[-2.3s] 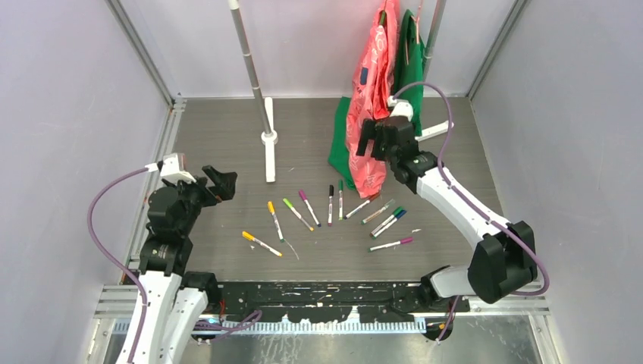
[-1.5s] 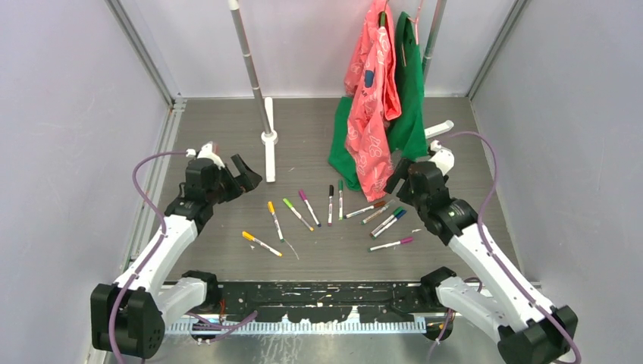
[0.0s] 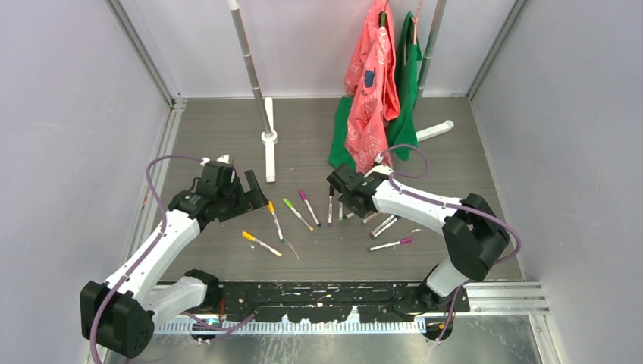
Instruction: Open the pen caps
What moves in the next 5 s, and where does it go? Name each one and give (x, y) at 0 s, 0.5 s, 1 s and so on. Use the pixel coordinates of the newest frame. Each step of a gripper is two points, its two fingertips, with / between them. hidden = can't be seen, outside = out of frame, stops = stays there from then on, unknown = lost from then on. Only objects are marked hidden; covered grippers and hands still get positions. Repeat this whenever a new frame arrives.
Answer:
white marker with brown tip: (361, 210) (361, 210) (360, 209) (363, 210) (361, 214) (336, 242) (309, 243) (300, 226) (296, 220) (294, 219) (291, 221)
brown pen cap: hidden hidden hidden hidden hidden (321, 233) (301, 222) (294, 207) (289, 201) (287, 199) (283, 201)
robot's left gripper: (240, 212)/(266, 201) (239, 211)/(266, 202) (239, 212)/(266, 203) (239, 212)/(266, 202) (245, 206)/(271, 196) (262, 201)/(286, 189) (283, 202)/(304, 189) (285, 206)/(305, 191) (289, 211)/(304, 194) (285, 202)/(290, 188) (285, 203)/(288, 197)
robot's right gripper: (349, 201)/(357, 207) (353, 207)/(360, 214) (359, 209)/(363, 214) (363, 212)/(365, 214) (363, 211)/(366, 212) (336, 245)/(339, 245) (309, 243)/(312, 242) (298, 226)/(301, 225) (295, 218)/(297, 217) (295, 218)/(297, 218) (290, 220)/(292, 219)

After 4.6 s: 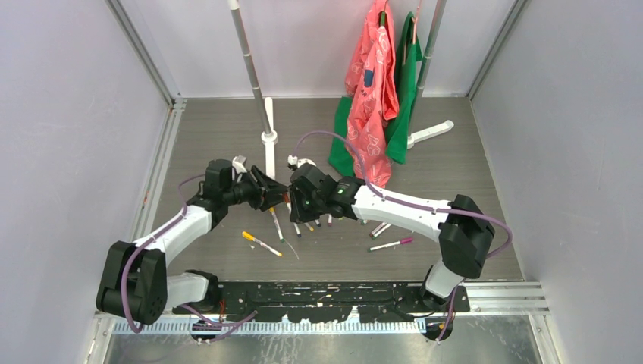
white marker with brown tip: (293, 219) (290, 221) (290, 221) (296, 224) (318, 238) (339, 234) (351, 235) (373, 231) (401, 222) (417, 215) (422, 215)
brown pen cap: (286, 198) (282, 202) hidden hidden (274, 182) (275, 194) (269, 216) (269, 219) (262, 223) stops
robot's left gripper: (286, 197)/(289, 189) (285, 203)/(287, 199) (284, 202)/(285, 200) (280, 206)/(282, 204) (273, 185)/(274, 182) (276, 197)/(278, 196) (265, 218)/(268, 217) (267, 218)/(270, 217) (258, 222)/(261, 221) stops
robot's right gripper: (293, 219)/(295, 218) (289, 220)/(292, 219) (289, 220)/(291, 220) (293, 225)/(295, 224) (326, 251)/(328, 250) (342, 235)/(344, 234) (349, 234)/(352, 234) (374, 230)/(377, 231) (407, 221)/(410, 222) (423, 215)/(425, 216) (421, 213)/(429, 219)

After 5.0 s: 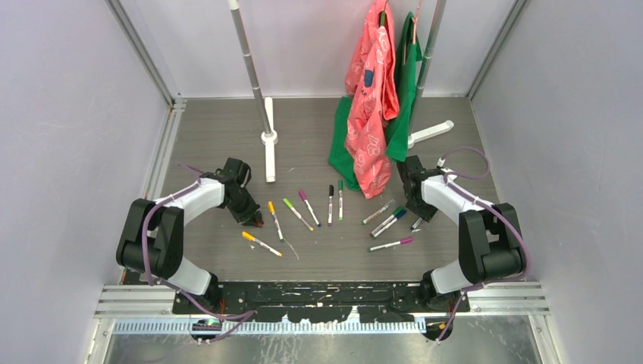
white and silver clothes rack: (340, 65) (340, 65) (340, 65) (340, 65) (340, 64) (340, 63) (334, 61) (326, 60) (322, 60) (312, 60) (301, 60)
pink patterned garment: (372, 98) (372, 98) (372, 98) (371, 97) (371, 97) (370, 97) (363, 94) (351, 90) (336, 82) (321, 77) (310, 75)
green T-shirt: (380, 106) (380, 106) (380, 106) (379, 104) (379, 102) (379, 100) (376, 96) (373, 92) (368, 90) (361, 88) (355, 86)
robot's left gripper: (258, 224)/(261, 222) (254, 226)/(262, 220) (245, 213)/(254, 207) (248, 177)/(257, 171) (252, 154)/(260, 148) (260, 152)/(268, 145) (263, 155)/(271, 149) (263, 159)/(271, 153) (263, 158)/(270, 153) (247, 161)/(253, 155) (241, 161)/(247, 154)
robot's right gripper: (421, 213)/(429, 219) (417, 209)/(431, 219) (418, 190)/(434, 203) (411, 157)/(425, 170) (405, 137)/(419, 148) (398, 132)/(412, 143) (391, 128)/(405, 139) (381, 126)/(396, 136) (376, 125)/(392, 133) (373, 123)/(387, 130) (373, 124)/(373, 124)

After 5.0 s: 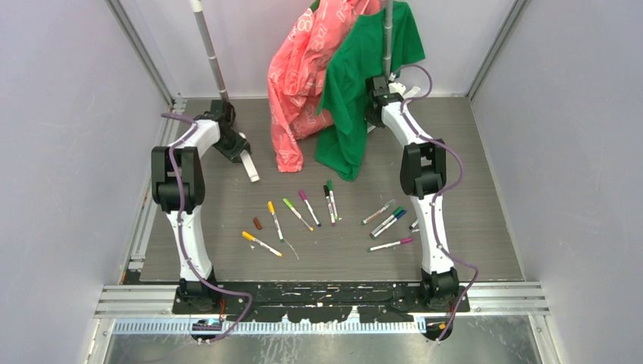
white and silver clothes rack: (302, 60) (284, 61) (275, 62) (266, 63) (266, 63) (264, 64) (248, 67) (232, 70) (217, 73) (212, 74) (211, 74)
pink patterned garment: (311, 75) (290, 75) (279, 76) (270, 77) (269, 77) (268, 77) (255, 81) (243, 85) (229, 89) stops
green T-shirt: (357, 86) (339, 86) (332, 85) (321, 85) (322, 85) (319, 85) (305, 86) (292, 89) (276, 91) stops
robot's left gripper: (241, 161)/(247, 154) (228, 163)/(233, 156) (219, 165)/(223, 157) (199, 166)/(199, 166) (198, 166)/(198, 165) (204, 165)/(205, 163) (203, 169)/(204, 167) (182, 160)/(183, 158) (181, 158)/(182, 156) (182, 151)/(184, 148) (189, 145)/(191, 143)
robot's right gripper: (373, 124)/(373, 124) (358, 124)/(362, 126) (351, 125)/(357, 128) (358, 128)/(367, 132) (375, 99)/(384, 105) (357, 107)/(367, 114) (334, 111)/(343, 118) (322, 113)/(332, 120) (310, 116)/(321, 123) (311, 114)/(325, 122) (340, 101)/(357, 110)

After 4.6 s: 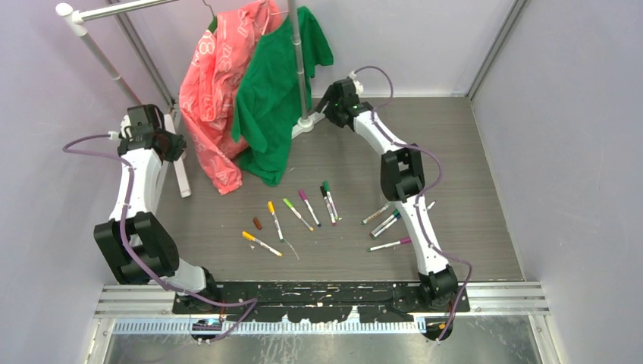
robot's left gripper: (182, 149)/(184, 146) (192, 143)/(194, 141) (227, 164)/(229, 162) (232, 186)/(234, 185) (242, 201)/(244, 200) (244, 201)/(246, 200) (245, 201)/(246, 200) (246, 200)/(247, 199) (250, 198)/(252, 197) (278, 193)/(281, 190) (309, 185)/(312, 180)
robot's right gripper: (316, 110)/(330, 119) (343, 108)/(361, 116) (348, 161)/(369, 164) (331, 192)/(350, 190) (330, 203)/(345, 201) (328, 201)/(342, 198) (330, 199)/(344, 196) (331, 202)/(343, 199) (337, 207)/(339, 206) (335, 204)/(335, 204) (321, 204)/(322, 204)

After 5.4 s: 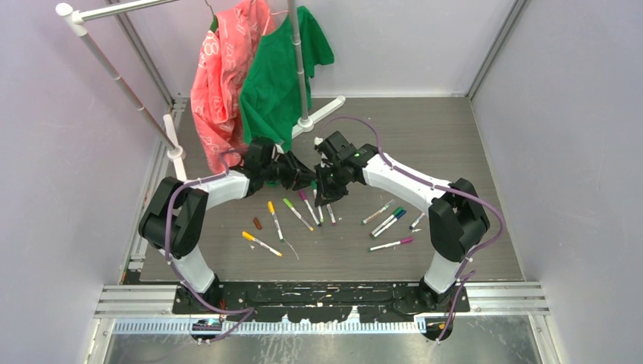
white marker with green tip: (318, 203) (318, 203) (319, 203) (321, 202) (329, 192) (339, 193) (352, 196) (366, 178) (377, 171) stops
green pen cap: (313, 185) (313, 186) (313, 185) (312, 185) hidden hidden (310, 135) (327, 154) (326, 172) (328, 176) (332, 176)
robot's left gripper: (317, 181)/(320, 177) (318, 182)/(320, 180) (319, 181)/(320, 179) (313, 181)/(315, 178) (321, 170)/(322, 168) (328, 167)/(329, 164) (308, 126)/(309, 124) (333, 143)/(335, 142) (328, 173)/(331, 172) (329, 173)/(334, 171) (326, 165)/(332, 163)
robot's right gripper: (318, 205)/(318, 205) (318, 205)/(318, 205) (312, 203)/(315, 203) (313, 203)/(316, 203) (327, 191)/(329, 190) (332, 188)/(335, 187) (341, 201)/(343, 202) (363, 176)/(366, 177) (377, 172)/(380, 173) (375, 170)/(383, 170) (374, 163)/(385, 164)

